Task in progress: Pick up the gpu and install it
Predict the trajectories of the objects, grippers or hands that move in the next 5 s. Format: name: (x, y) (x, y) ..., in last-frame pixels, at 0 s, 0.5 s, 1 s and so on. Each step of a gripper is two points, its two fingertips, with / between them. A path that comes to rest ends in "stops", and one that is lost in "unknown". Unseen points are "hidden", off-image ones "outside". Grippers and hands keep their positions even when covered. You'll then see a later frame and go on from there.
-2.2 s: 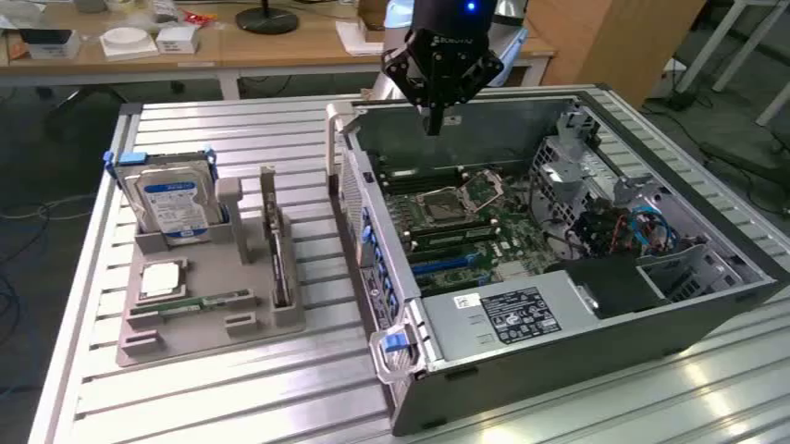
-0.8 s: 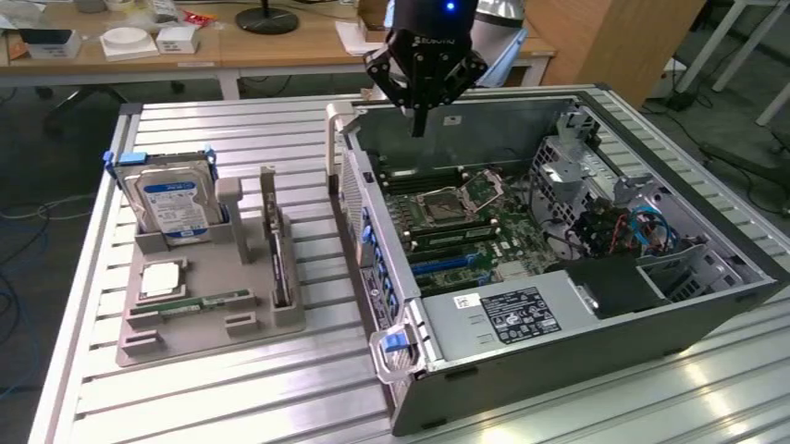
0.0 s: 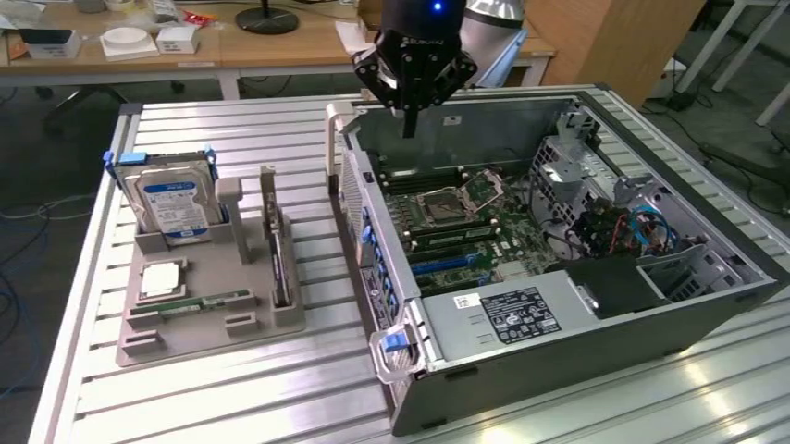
gripper: (404, 137)/(404, 137) (397, 138)/(397, 138) (390, 139)/(390, 139) (383, 140)/(383, 140) (376, 141)/(376, 141) (369, 143)/(369, 143) (363, 144)/(363, 144) (356, 145)/(356, 145) (349, 146)/(349, 146) (343, 147)/(343, 147) (336, 149)/(336, 149)

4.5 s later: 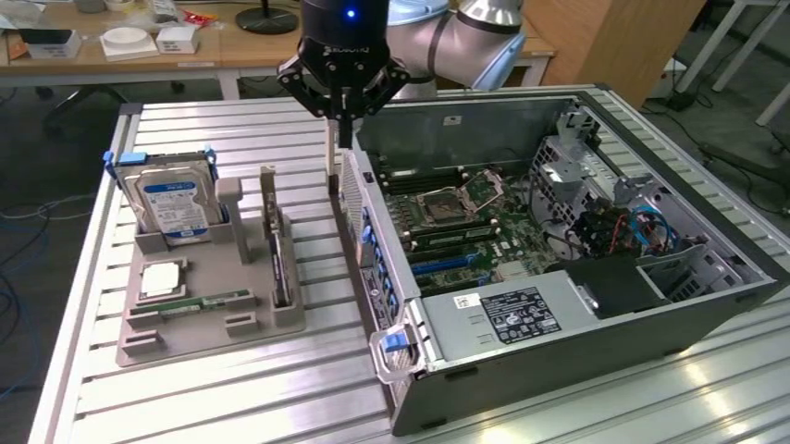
gripper: (343, 147)/(343, 147) (336, 149)/(336, 149) (330, 151)/(330, 151) (323, 153)/(322, 153) (316, 154)/(316, 154) (310, 156)/(310, 156) (304, 158)/(304, 158) (298, 159)/(298, 159) (291, 161)/(291, 161) (285, 163)/(285, 163) (279, 164)/(279, 164)

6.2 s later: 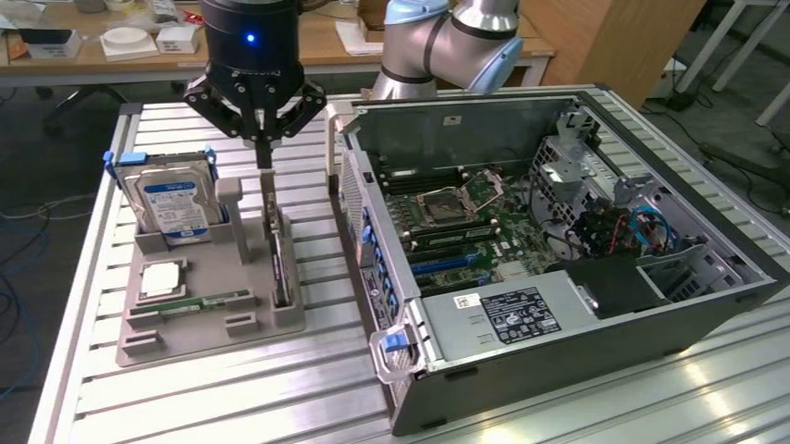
gripper: (264, 168)/(264, 168) (259, 170)/(258, 170) (258, 170)/(258, 170) (258, 170)/(258, 170) (258, 170)/(258, 170) (283, 168)/(231, 170) (283, 169)/(231, 174) (285, 174)/(234, 179) (288, 177)/(237, 183) (289, 181)/(239, 186) (289, 185)/(239, 190)

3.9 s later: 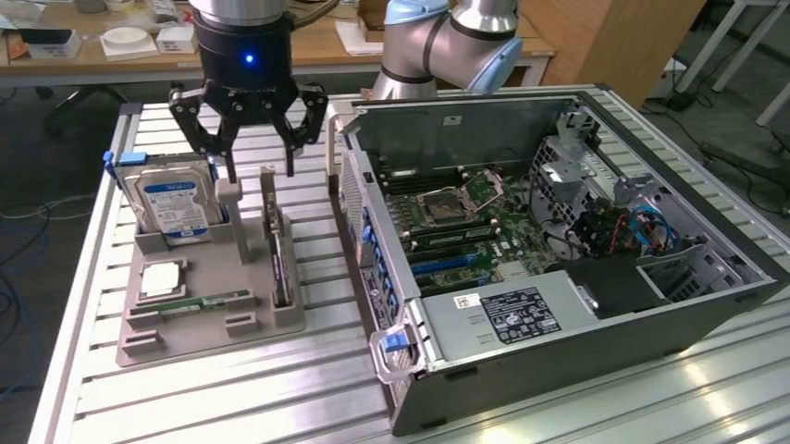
gripper: (287, 176)/(236, 182) (289, 180)/(238, 186) (289, 184)/(239, 189) (290, 188)/(240, 194) (290, 195)/(241, 201) (291, 200)/(242, 206) (291, 203)/(243, 209) (292, 206)/(244, 212) (292, 209)/(244, 215) stops

